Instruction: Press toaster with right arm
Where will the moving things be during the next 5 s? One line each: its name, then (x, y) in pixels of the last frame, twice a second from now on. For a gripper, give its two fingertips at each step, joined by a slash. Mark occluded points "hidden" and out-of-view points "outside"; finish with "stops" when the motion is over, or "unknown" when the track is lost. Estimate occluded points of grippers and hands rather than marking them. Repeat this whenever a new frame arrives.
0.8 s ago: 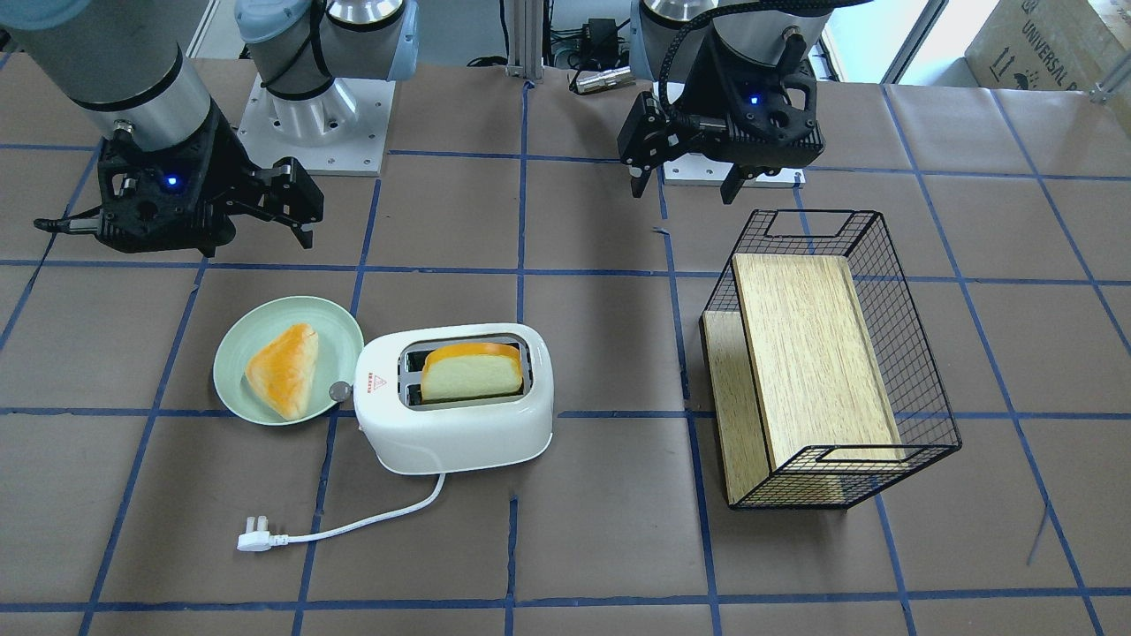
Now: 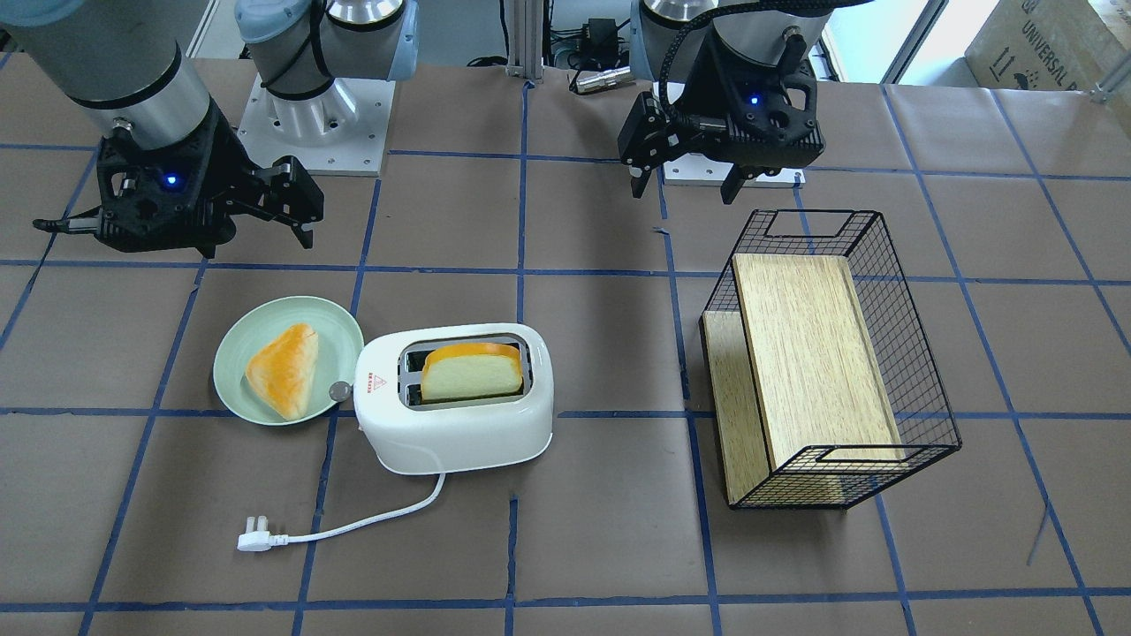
left gripper: (308, 246)/(209, 254) (300, 295)/(237, 302) (292, 345)/(265, 349) (303, 369)/(294, 372) (325, 374)/(317, 376) (334, 388)/(327, 391) (344, 401)/(336, 405) (326, 388)/(319, 391) (306, 371)/(298, 374) (302, 334)/(274, 346) (326, 268)/(246, 299)

